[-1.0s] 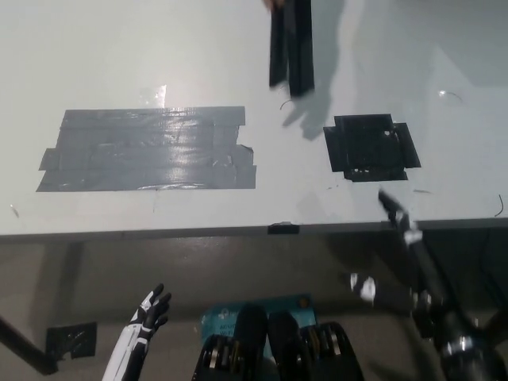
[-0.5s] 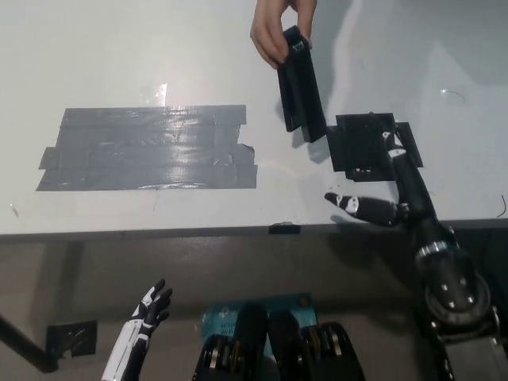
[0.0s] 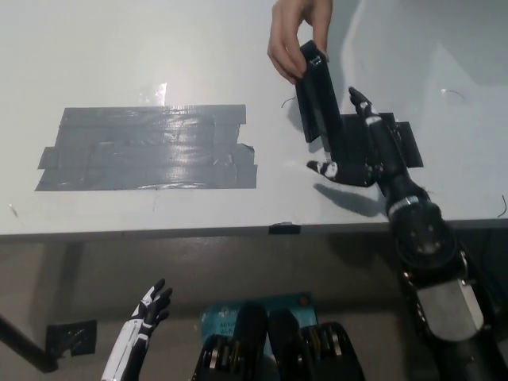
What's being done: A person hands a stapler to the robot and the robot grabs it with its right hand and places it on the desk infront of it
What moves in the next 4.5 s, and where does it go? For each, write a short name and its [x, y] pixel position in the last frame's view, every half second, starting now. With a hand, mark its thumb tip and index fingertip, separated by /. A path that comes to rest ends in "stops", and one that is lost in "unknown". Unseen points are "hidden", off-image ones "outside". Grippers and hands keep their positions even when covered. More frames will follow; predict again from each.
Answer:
black stapler: [321, 102] [325, 103] [327, 101] [338, 73] [335, 65] [315, 124] [305, 164] [272, 189] stops
left robot hand: [154, 294]/[164, 279] [153, 293]/[163, 279] [154, 291]/[163, 277] [154, 286]/[164, 272] [154, 282]/[165, 268] [155, 280]/[165, 265] [157, 278]/[166, 262] [158, 276]/[167, 261] [158, 275]/[168, 260] [161, 256]/[171, 242]
right robot hand: [308, 164]/[351, 88] [289, 141]/[337, 67] [295, 129]/[336, 84] [308, 92]/[347, 68] [311, 89]/[344, 53] [314, 158]/[319, 101] [317, 192]/[309, 134] [306, 193]/[296, 119] [310, 199]/[306, 122] [340, 137]/[340, 37]
human hand: [324, 57]/[304, 72] [331, 60]/[311, 75] [339, 64]/[317, 76] [353, 58]/[329, 69] outside outside outside outside outside outside

